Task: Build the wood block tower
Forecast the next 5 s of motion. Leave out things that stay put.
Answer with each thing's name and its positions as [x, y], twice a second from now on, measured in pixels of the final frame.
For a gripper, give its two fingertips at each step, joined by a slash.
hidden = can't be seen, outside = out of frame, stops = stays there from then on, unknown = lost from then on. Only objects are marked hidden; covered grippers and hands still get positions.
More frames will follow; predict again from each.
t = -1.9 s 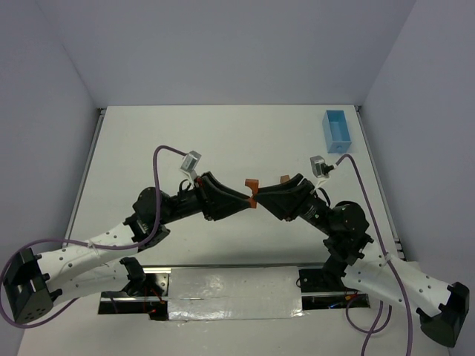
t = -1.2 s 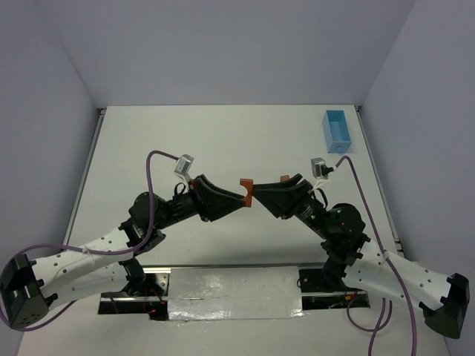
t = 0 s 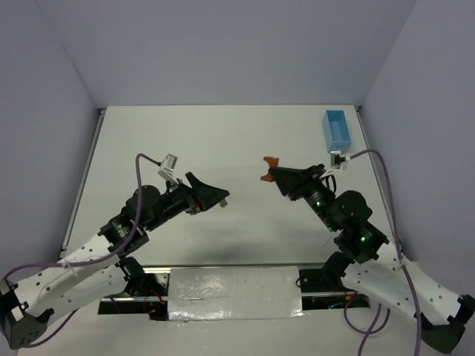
orange arch block: [270, 168] [280, 172] [288, 175] [286, 175] [286, 176] stops
robot's left gripper: [216, 194]/[228, 191] [158, 187]/[185, 189] [151, 195]/[178, 200] [152, 195]/[179, 200] stops
robot's right gripper: [269, 167]/[274, 167] [287, 170]/[294, 169] [285, 174]/[292, 173] [284, 175]/[291, 173] stops

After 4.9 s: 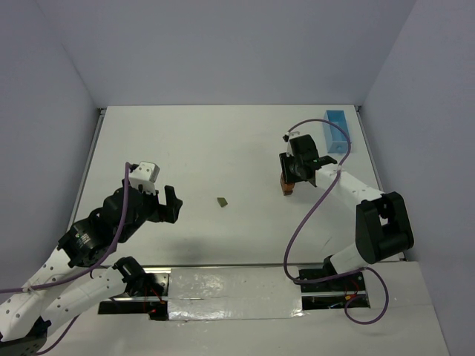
robot's right gripper: [284, 178]/[292, 177] [283, 179]/[293, 177] [284, 181]/[293, 180] [285, 179]/[292, 178] [285, 180]/[293, 179] [284, 181]/[292, 180] [283, 181]/[292, 180] [281, 181]/[294, 180] [279, 183]/[296, 181] [280, 186]/[295, 184] [282, 188]/[293, 187]

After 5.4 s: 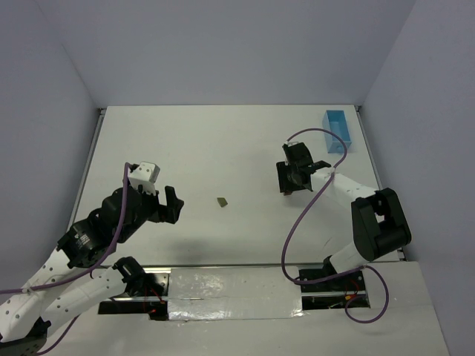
robot's left gripper: [157, 195]/[183, 201] [157, 195]/[183, 201] [157, 195]/[183, 201] [157, 195]/[183, 201] [156, 195]/[182, 201] [156, 195]/[182, 201] [160, 196]/[187, 200] [205, 193]/[227, 199] [214, 195]/[230, 207] [217, 197]/[226, 205] [215, 195]/[225, 203]
robot's right gripper: [282, 189]/[294, 187] [283, 189]/[293, 187] [283, 189]/[293, 188] [284, 189]/[293, 188] [282, 191]/[295, 189] [276, 189]/[298, 185] [270, 171]/[294, 166] [268, 192]/[292, 184] [264, 198]/[286, 188] stops

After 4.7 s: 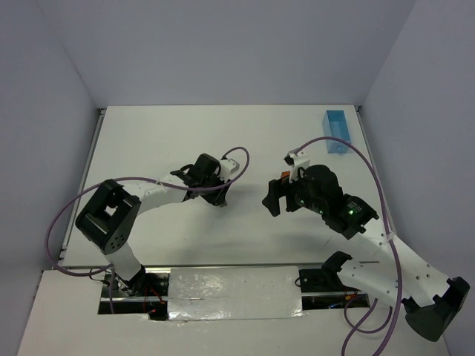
small olive green block: [222, 202] [222, 203] [221, 204] [221, 205] [221, 206] [221, 207] [221, 206] [223, 208] [224, 211] [226, 219] [226, 223]
robot's left gripper: [218, 196]/[224, 201] [213, 194]/[226, 204] [217, 194]/[229, 198] [214, 198]/[223, 200] [215, 203]/[221, 204] [217, 204]/[221, 205] [219, 202]/[222, 203] [220, 196]/[222, 200] [219, 209]/[221, 213] [222, 218]/[223, 222] [222, 220]/[223, 225]
robot's right gripper: [263, 201]/[284, 190] [263, 201]/[284, 191] [263, 201]/[284, 191] [263, 201]/[284, 191] [263, 201]/[284, 191] [263, 200]/[285, 190] [259, 200]/[280, 192] [237, 197]/[247, 193] [233, 202]/[236, 209] [227, 209]/[228, 212] [224, 213]/[225, 215]

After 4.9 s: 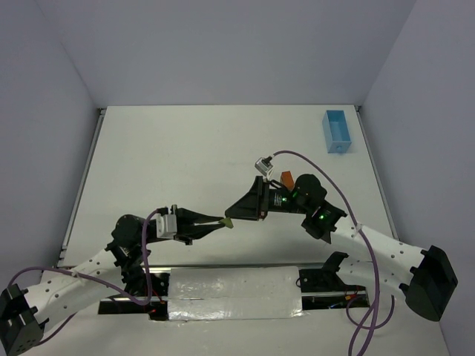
small olive green block: [226, 222] [224, 224] [224, 224] [245, 188] [270, 170] hidden hidden hidden hidden hidden hidden
robot's left gripper: [223, 219]/[223, 224] [221, 220]/[222, 225] [221, 215]/[223, 229] [226, 194]/[234, 221] [190, 192]/[210, 207] [173, 197]/[196, 210] [174, 198]/[197, 211] [174, 199]/[197, 211] [175, 199]/[198, 212] stops
robot's right gripper: [225, 212]/[226, 214] [222, 219]/[223, 221] [223, 221]/[223, 222] [242, 189]/[246, 186] [284, 162]/[293, 162] [289, 167]/[297, 166] [287, 171]/[294, 170] [287, 176]/[294, 174] stops

